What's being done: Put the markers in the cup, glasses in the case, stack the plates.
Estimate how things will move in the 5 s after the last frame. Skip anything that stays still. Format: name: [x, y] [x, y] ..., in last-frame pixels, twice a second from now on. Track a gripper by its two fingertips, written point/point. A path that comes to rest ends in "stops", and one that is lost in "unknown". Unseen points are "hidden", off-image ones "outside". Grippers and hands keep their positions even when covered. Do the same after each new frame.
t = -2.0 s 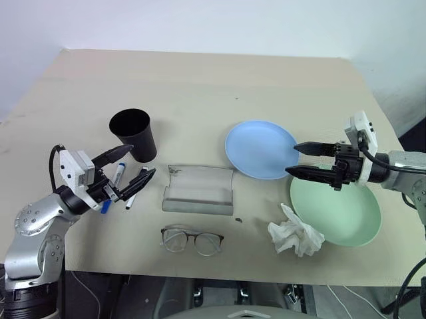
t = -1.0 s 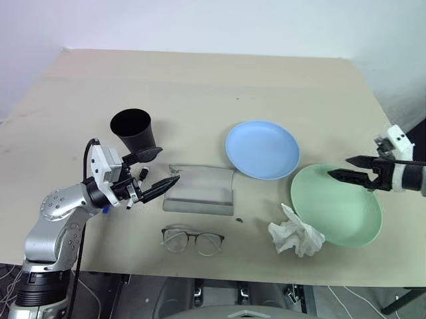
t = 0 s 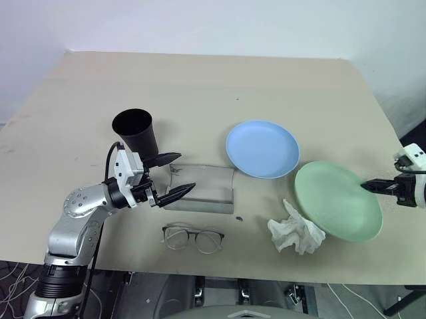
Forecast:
green plate: [339, 201] [337, 181] [301, 132] [264, 142] [260, 144] stops
crumpled white tissue: [296, 231] [293, 229] [292, 227] [292, 227] [292, 227] [292, 227] [292, 227] [292, 227] [292, 227] [292, 227] [290, 202]
left gripper: [181, 154]/[196, 183] [186, 156]/[200, 186] [182, 157]/[196, 185] [177, 158]/[193, 185] [176, 158]/[193, 186] [176, 159]/[192, 186] [175, 159]/[192, 187] [171, 159]/[187, 186] [169, 158]/[185, 185] [168, 157]/[184, 184] [166, 156]/[183, 183]
right gripper: [363, 184]/[360, 185] [370, 157]/[368, 157] [336, 116]/[334, 117] [294, 126]/[292, 128] [294, 129]/[291, 136] [300, 133]/[293, 146] [305, 137]/[296, 157] [296, 170]/[292, 191] [287, 191]/[286, 210] [278, 213]/[280, 230] [280, 195]/[279, 199]

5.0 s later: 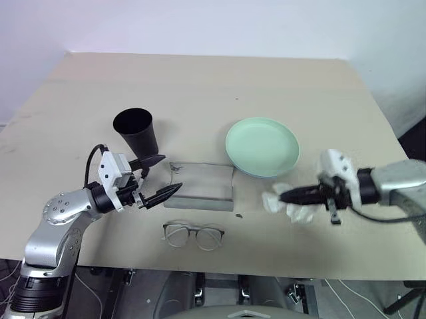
crumpled white tissue: [290, 202] [278, 128] [254, 142] [246, 148] stops
eyeglasses: [192, 239] [192, 239] [192, 239] [192, 239] [192, 239] [192, 239] [192, 239] [192, 239] [180, 251] stops
gray glasses case: [198, 189] [198, 189] [198, 189] [198, 189] [198, 189] [198, 189] [198, 189] [198, 189] [192, 188] [192, 183] [192, 183]
left gripper: [166, 156]/[183, 183] [160, 154]/[178, 181] [159, 155]/[177, 181] [157, 156]/[174, 182] [155, 155]/[172, 181] [152, 155]/[170, 179] [153, 155]/[171, 180] stops
right gripper: [280, 195]/[279, 199] [273, 116]/[272, 120] [248, 126]/[246, 133] [234, 150]/[234, 165] [216, 181]/[220, 202] [198, 211]/[206, 239] [194, 221]/[201, 246] [192, 231]/[198, 255] [188, 238]/[190, 244] [177, 220]/[178, 223] [179, 231]/[186, 249]

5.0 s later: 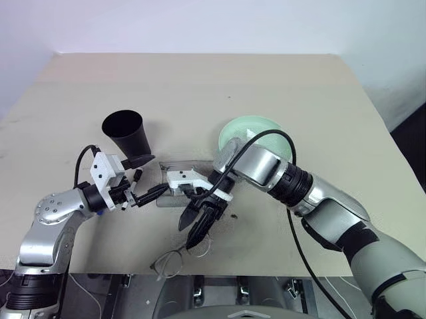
eyeglasses: [183, 253] [183, 253] [185, 254] [186, 251] [188, 227] [190, 204] [189, 189] [186, 182] [192, 190] [188, 193] [187, 193]
left gripper: [155, 156]/[172, 183] [155, 158]/[172, 183] [154, 158]/[171, 184] [151, 158]/[169, 184] [142, 160]/[162, 185] [134, 161]/[155, 185] [120, 166]/[142, 188] [107, 171]/[132, 192] [109, 169]/[134, 191] [113, 169]/[137, 191] [113, 168]/[137, 190]
right gripper: [179, 231]/[186, 249] [180, 239]/[188, 257] [183, 246]/[188, 256] [186, 245]/[189, 250] [188, 222]/[191, 226] [191, 198]/[194, 202] [190, 183]/[192, 187] [186, 177]/[188, 181] [191, 186]/[193, 189] [186, 183]/[188, 187] [184, 163]/[185, 167]

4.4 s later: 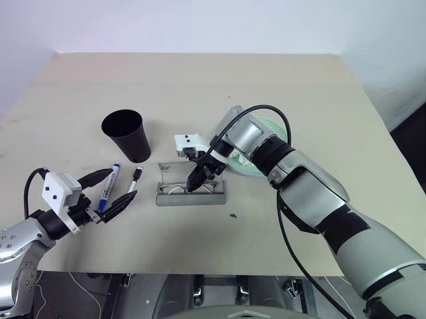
gray glasses case: [192, 183] [192, 183] [192, 183] [192, 183] [191, 190] stops
left gripper: [113, 169]/[137, 191] [113, 169]/[137, 190] [113, 168]/[137, 189] [109, 167]/[133, 188] [104, 166]/[128, 186] [105, 168]/[127, 189] [106, 170]/[128, 192] [108, 172]/[129, 194] [110, 172]/[130, 194] [112, 171]/[133, 193] [108, 175]/[130, 196]
right gripper: [187, 187]/[189, 191] [184, 167]/[186, 171] [181, 148]/[182, 150] [183, 151]/[185, 153] [187, 174]/[187, 177] [191, 191]/[192, 194] [192, 195]/[193, 198] [192, 197]/[194, 200] [193, 197]/[194, 200] [196, 191]/[198, 194] [200, 166]/[200, 170]

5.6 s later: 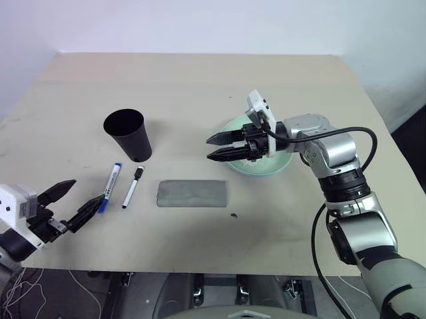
blue-capped marker: [110, 188] [110, 188] [110, 188] [110, 188] [100, 167] [74, 116] [49, 64] [76, 48] [128, 82] [132, 94] hidden
left gripper: [76, 180]/[104, 195] [69, 179]/[101, 188] [82, 176]/[112, 183] [92, 175]/[121, 181] [90, 154]/[114, 160] [66, 103]/[86, 108] [41, 52]/[57, 56] [70, 37]/[83, 40] [126, 72]/[136, 76] [130, 85]/[139, 88] [126, 84]/[146, 93]
right gripper: [206, 142]/[206, 157] [215, 119]/[211, 148] [229, 118]/[224, 148] [240, 113]/[233, 144] [242, 112]/[234, 143] [241, 111]/[233, 142] [240, 109]/[231, 141] [242, 107]/[232, 137] [248, 106]/[236, 136] stops

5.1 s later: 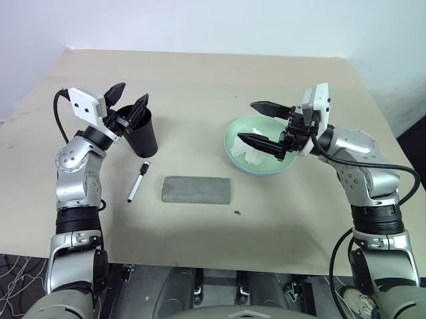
black-capped marker: [138, 182] [138, 182] [138, 182] [138, 182] [138, 182] [136, 181] [137, 165] [144, 128] [142, 92] [106, 62] [117, 80]
left gripper: [125, 83]/[148, 94] [106, 88]/[139, 101] [92, 104]/[128, 115] [101, 146]/[134, 154] [120, 166]/[149, 172] [131, 172]/[149, 176] [135, 158]/[142, 160] [142, 121]/[150, 124] [140, 85]/[149, 88] [102, 54]/[111, 57] [114, 73]/[122, 76]

